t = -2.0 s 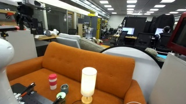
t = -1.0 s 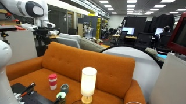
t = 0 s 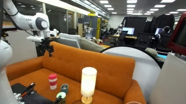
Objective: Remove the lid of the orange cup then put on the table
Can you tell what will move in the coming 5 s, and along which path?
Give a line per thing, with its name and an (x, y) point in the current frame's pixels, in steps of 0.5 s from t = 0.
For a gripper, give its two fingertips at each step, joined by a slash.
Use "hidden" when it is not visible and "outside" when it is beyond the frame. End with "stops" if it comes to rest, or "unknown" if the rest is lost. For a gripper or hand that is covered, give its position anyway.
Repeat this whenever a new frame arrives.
gripper: (51, 56)/(44, 55) (52, 57)/(44, 56) (55, 57)/(48, 56) (56, 63)/(49, 62) (56, 64)/(49, 63) (55, 67)/(49, 65) (56, 70)/(50, 69) (55, 73)/(49, 72) (55, 74)/(49, 73) (55, 74)/(49, 73) (56, 76)/(50, 75)

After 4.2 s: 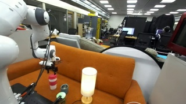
red cup lid: (53, 76) (53, 76) (53, 76) (52, 76) (52, 76) (52, 76) (52, 75) (52, 73) (51, 73) (49, 72) (41, 77)
gripper: (55, 74)/(49, 73) (55, 75)/(49, 73) (56, 76)/(50, 75) (55, 77)/(50, 75) (56, 77)/(51, 75) (55, 76)/(50, 75) (55, 76)/(50, 74) (56, 74)/(51, 72) (56, 71)/(51, 70) (53, 72)/(48, 70) (44, 77)/(39, 75)

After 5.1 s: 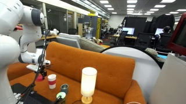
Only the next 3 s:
red cup lid: (40, 78) (42, 84) (43, 87) (44, 91) (44, 93) stops
gripper: (44, 78)/(38, 76) (45, 86)/(40, 84) (47, 88)/(42, 85) (47, 89)/(41, 86) (49, 88)/(44, 85) stops

